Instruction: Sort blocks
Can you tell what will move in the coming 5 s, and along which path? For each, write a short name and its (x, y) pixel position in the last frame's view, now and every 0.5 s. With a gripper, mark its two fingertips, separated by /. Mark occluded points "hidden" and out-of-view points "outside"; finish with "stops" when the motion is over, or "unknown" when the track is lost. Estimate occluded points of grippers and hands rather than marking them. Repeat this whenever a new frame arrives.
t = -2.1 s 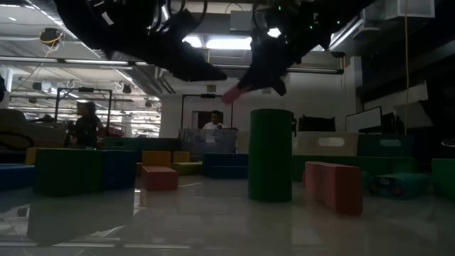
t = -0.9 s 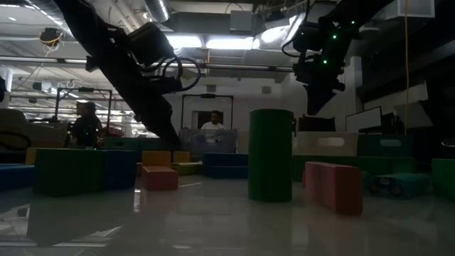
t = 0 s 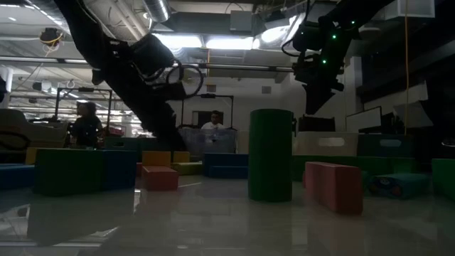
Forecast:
robot's left gripper: (183, 148)/(185, 151) (184, 163)/(185, 167) (203, 141)/(205, 142) (248, 100)/(251, 99) (263, 121)/(268, 121) (260, 113)/(266, 114) (242, 117)/(246, 117) (241, 117)/(245, 118) (241, 118)/(245, 118) (237, 122)/(241, 122) (237, 112)/(240, 111)
robot's right gripper: (309, 112)/(313, 112) (309, 112)/(312, 112) (308, 111)/(311, 111) (296, 105)/(297, 106) (325, 107)/(325, 108) (334, 126)/(335, 127) (319, 140)/(322, 140) (309, 142)/(312, 142) (308, 143)/(316, 143) (317, 168)/(324, 164) (320, 176)/(324, 174)

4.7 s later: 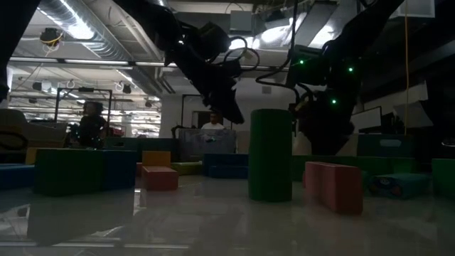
robot's left gripper: (239, 121)/(242, 121) (226, 101)/(229, 99) (191, 80)/(193, 76) (126, 118)/(129, 113) (93, 135)/(99, 133) (57, 156)/(63, 158) (61, 166)/(66, 167) (145, 133)/(148, 130) (165, 98)/(168, 97) (161, 111)/(167, 110) (170, 96)/(176, 92)
robot's right gripper: (318, 174)/(325, 171) (319, 174)/(322, 173) (278, 133)/(280, 135) (227, 94)/(230, 94) (219, 116)/(224, 115) (216, 114)/(223, 113) (212, 109)/(212, 116) (240, 124)/(232, 132) (241, 138)/(231, 141) (241, 155)/(231, 156) (235, 165)/(228, 164)

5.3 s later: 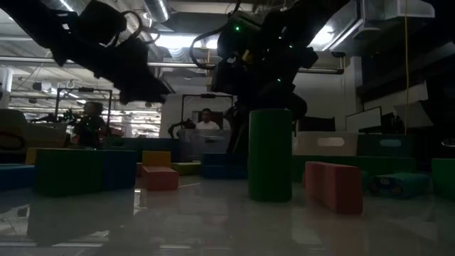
blue rectangular block: (226, 164) (196, 124) (175, 100) (174, 109) hidden hidden hidden hidden hidden hidden hidden
robot's left gripper: (164, 103)/(167, 96) (129, 130)/(130, 121) (122, 126)/(121, 116) (118, 127)/(117, 115) (118, 127)/(118, 115) (121, 128)/(121, 118) (125, 128)/(125, 119) (125, 128)/(125, 120) (125, 128)/(125, 120) (119, 137)/(117, 130) (122, 138)/(121, 132)
robot's right gripper: (232, 164)/(227, 163) (197, 112)/(194, 109) (176, 100)/(179, 96) (173, 100)/(177, 96) (187, 109)/(191, 104) (216, 124)/(220, 123) (210, 117)/(217, 120) (202, 98)/(210, 101) (207, 126)/(216, 130) (210, 140)/(220, 144) (214, 143)/(224, 146)

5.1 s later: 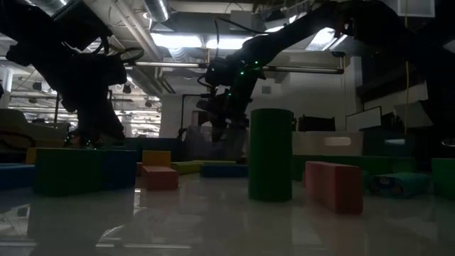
robot's left gripper: (122, 139)/(120, 132) (122, 139)/(120, 132) (149, 109)/(147, 100) (190, 69)/(193, 62) (215, 110)/(224, 106) (209, 135)/(221, 130) (212, 146)/(225, 142) (208, 150)/(221, 146) (211, 162)/(224, 158) (216, 159)/(225, 156) (211, 126)/(218, 123)
robot's right gripper: (215, 144)/(225, 147) (218, 145)/(228, 149) (211, 129)/(220, 133) (226, 93)/(233, 95) (264, 76)/(270, 75) (277, 81)/(281, 79) (284, 88)/(288, 87) (283, 88)/(287, 88) (279, 87)/(282, 88) (278, 86)/(281, 87) (275, 81)/(277, 85)

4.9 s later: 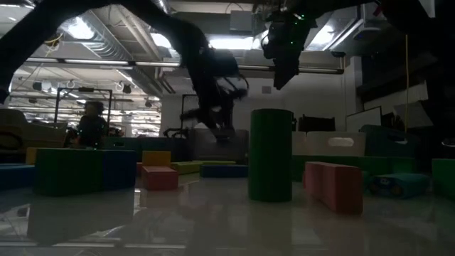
flat blue block: (225, 171) (225, 171) (225, 171) (225, 171) (225, 171) (224, 170) (220, 169) (215, 168) (184, 132) (166, 110) hidden
small blue block: (224, 134) (173, 112) hidden hidden hidden hidden hidden hidden hidden hidden hidden
robot's left gripper: (219, 135)/(227, 133) (165, 115)/(173, 116) (149, 130)/(155, 131) (155, 95)/(159, 94) (124, 115)/(127, 114) (128, 123)/(131, 121) (133, 120)/(135, 118) (125, 114)/(127, 111) (90, 116)/(95, 112) (90, 116)/(95, 112) (96, 128)/(99, 123)
robot's right gripper: (277, 84)/(279, 87) (264, 64)/(264, 72) (251, 55)/(250, 64) (253, 89)/(248, 100) (231, 134)/(228, 138) (228, 137)/(223, 140) (227, 173)/(223, 172) (218, 166)/(215, 164) (175, 106)/(177, 102) (167, 118)/(171, 115) (172, 113)/(176, 109)

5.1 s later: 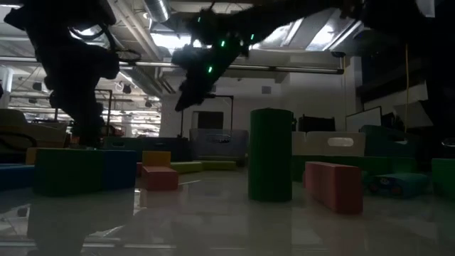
green rectangular block: (336, 166) (336, 166) (336, 166) (336, 166) (336, 166) (336, 166) (336, 166) (336, 166) (336, 166) (327, 144) (319, 123)
robot's left gripper: (94, 130)/(97, 126) (86, 151)/(86, 149) (82, 172)/(81, 174) (113, 155)/(113, 157) (177, 117)/(180, 119) (171, 123)/(176, 124) (168, 138)/(174, 140) (168, 138)/(174, 140) (168, 138)/(174, 140) (168, 139)/(174, 140) (166, 130)/(173, 131)
robot's right gripper: (179, 105)/(182, 100) (214, 62)/(216, 60) (252, 67)/(253, 67) (285, 103)/(285, 106) (307, 124)/(305, 125) (327, 152)/(323, 149) (327, 149)/(323, 147) (327, 152)/(327, 154) (334, 176)/(334, 176) (313, 156)/(313, 156) (308, 108)/(308, 106)

